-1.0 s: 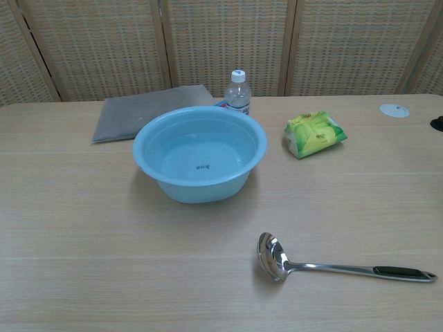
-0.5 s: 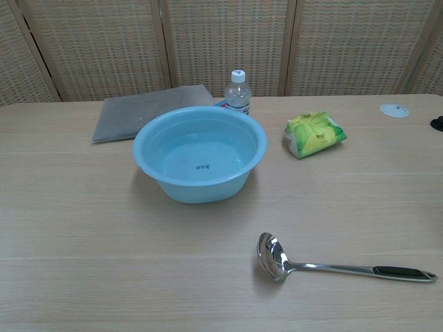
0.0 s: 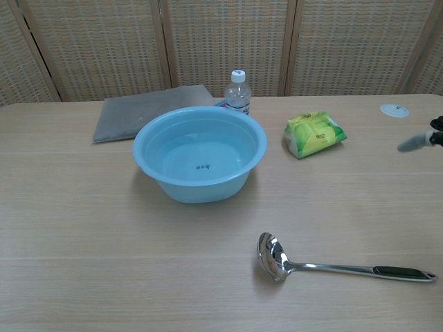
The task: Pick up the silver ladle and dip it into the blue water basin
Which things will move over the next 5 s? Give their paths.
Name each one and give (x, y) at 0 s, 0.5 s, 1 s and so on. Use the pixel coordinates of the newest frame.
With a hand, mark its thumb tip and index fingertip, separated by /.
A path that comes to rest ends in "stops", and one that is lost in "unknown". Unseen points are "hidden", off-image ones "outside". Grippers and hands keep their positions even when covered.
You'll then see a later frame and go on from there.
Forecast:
silver ladle: (336, 267) (336, 267) (336, 267) (336, 267) (339, 264) (338, 259) (339, 260) (336, 259) (336, 235) (335, 175) (309, 103)
five-fingered robot hand: (442, 190)/(399, 148) (424, 258)/(401, 237) (401, 275)/(383, 258) (383, 279)/(370, 265) (391, 272)/(377, 259) (389, 261)/(374, 248) (385, 262)/(375, 251) (382, 254)/(373, 244) (389, 221)/(378, 212) (389, 161)/(379, 153) (361, 86)/(354, 80)

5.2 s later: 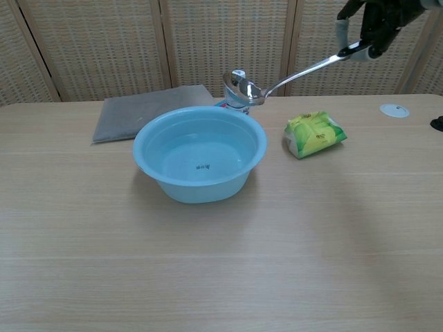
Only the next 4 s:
silver ladle: (298, 74) (274, 89) (262, 105) (253, 112) (245, 116) (240, 135) (244, 136) (253, 119) (248, 111)
five-fingered robot hand: (350, 56)/(343, 50) (314, 62)/(309, 55) (292, 75)/(287, 69) (274, 83)/(268, 79) (258, 90)/(249, 86) (258, 110)/(251, 104) (270, 109)/(263, 102) (281, 89)/(276, 82) (278, 82)/(273, 75)

